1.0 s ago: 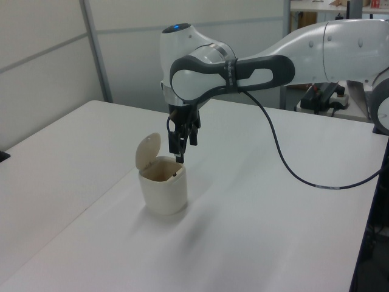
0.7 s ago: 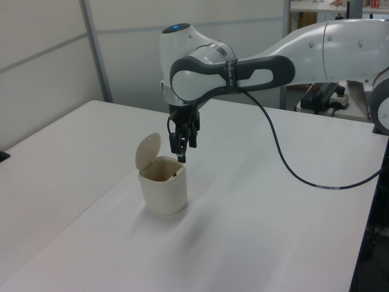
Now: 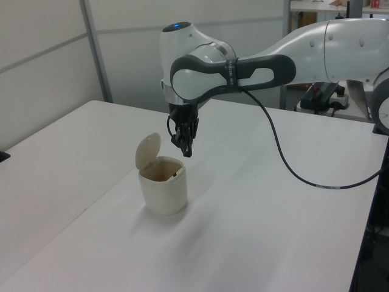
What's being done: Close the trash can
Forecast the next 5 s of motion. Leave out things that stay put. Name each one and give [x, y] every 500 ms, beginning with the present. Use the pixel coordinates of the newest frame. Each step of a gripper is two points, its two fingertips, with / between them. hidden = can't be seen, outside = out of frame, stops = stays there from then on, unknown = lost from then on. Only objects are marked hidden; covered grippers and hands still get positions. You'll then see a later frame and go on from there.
cream trash can lid: [148, 151] [148, 151] [148, 151] [148, 151] [151, 153] [159, 164] [162, 169] stops
gripper: [188, 155]/[188, 156] [161, 141]/[161, 141] [141, 127]/[141, 127] [142, 134]/[141, 134] [149, 141]/[149, 141] [168, 159]/[168, 159] [174, 173]/[174, 173] [174, 166]/[174, 167] [192, 152]/[190, 155] [202, 149]/[194, 159] [205, 145]/[192, 162]

